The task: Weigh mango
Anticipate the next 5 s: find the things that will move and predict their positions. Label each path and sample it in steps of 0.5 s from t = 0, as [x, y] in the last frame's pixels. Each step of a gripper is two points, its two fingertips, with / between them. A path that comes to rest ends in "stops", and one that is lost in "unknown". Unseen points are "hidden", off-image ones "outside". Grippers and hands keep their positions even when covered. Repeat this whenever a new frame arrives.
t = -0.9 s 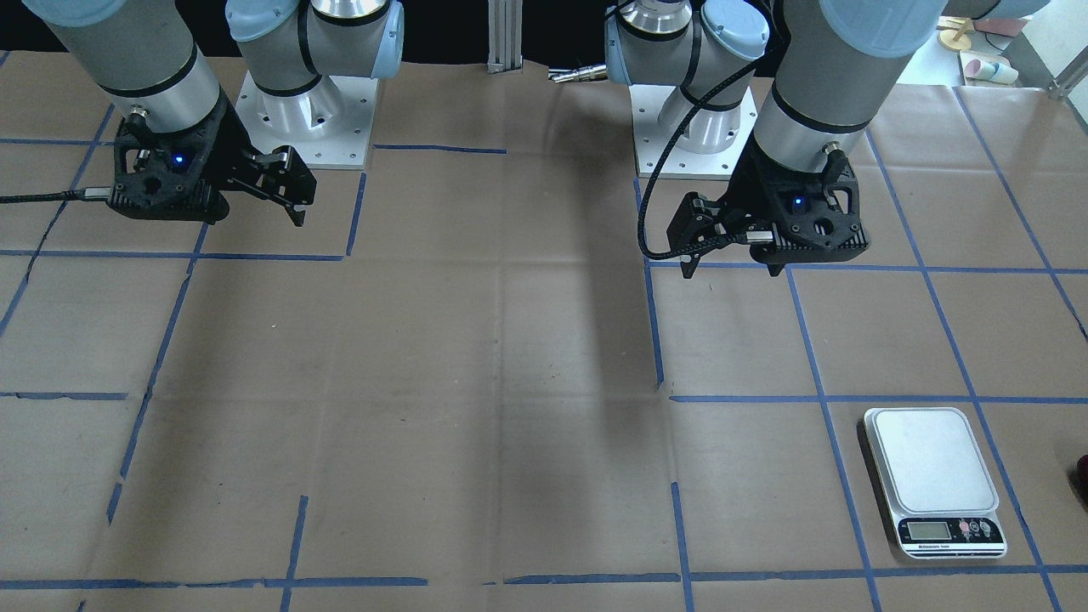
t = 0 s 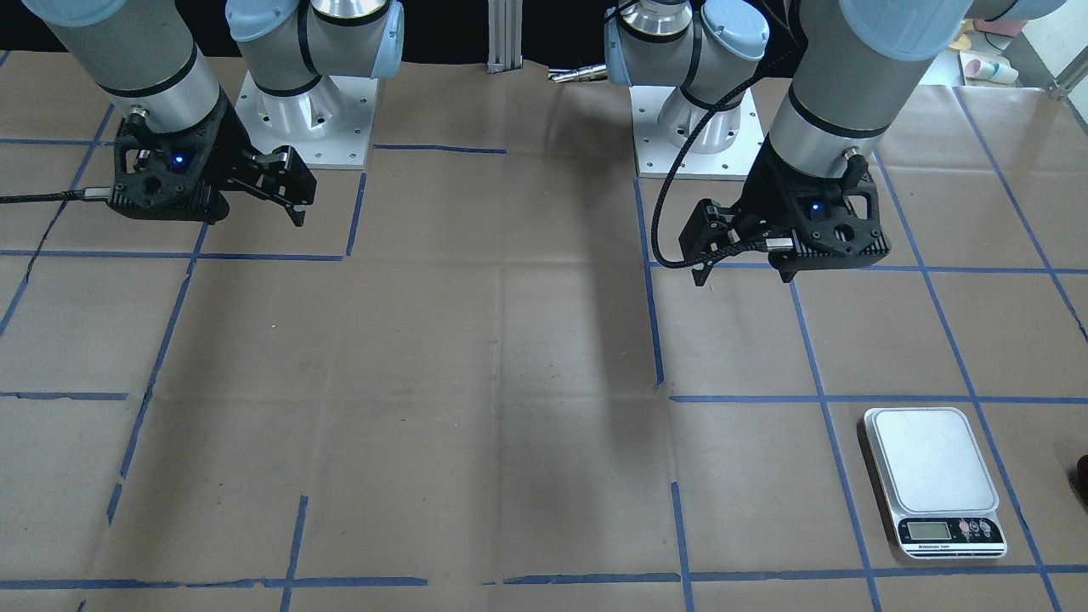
red-yellow mango: [1086, 481] [1086, 481] [1086, 481] [1086, 481] [1086, 481] [1086, 481] [1086, 482] [1086, 471] [1086, 450] [1058, 440] [965, 457]
robot's left gripper: [778, 277]/[700, 280] [889, 294]/[816, 302] [1072, 346]/[1002, 344] outside outside outside outside/[1075, 493] outside/[1079, 493] outside [1068, 432]/[1028, 438] [959, 438]/[917, 441]

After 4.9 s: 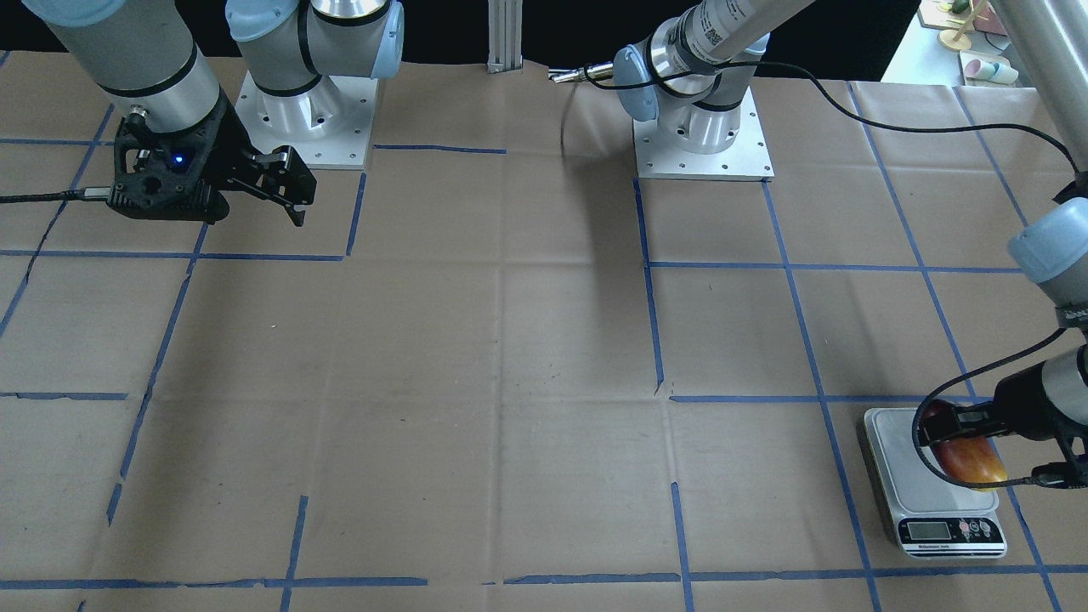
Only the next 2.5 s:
robot's left gripper: [964, 436]/[922, 440] [950, 455]/[909, 459] [982, 461]/[925, 467] [1000, 413]/[938, 424] [912, 334]/[843, 347] [796, 264]/[720, 267]

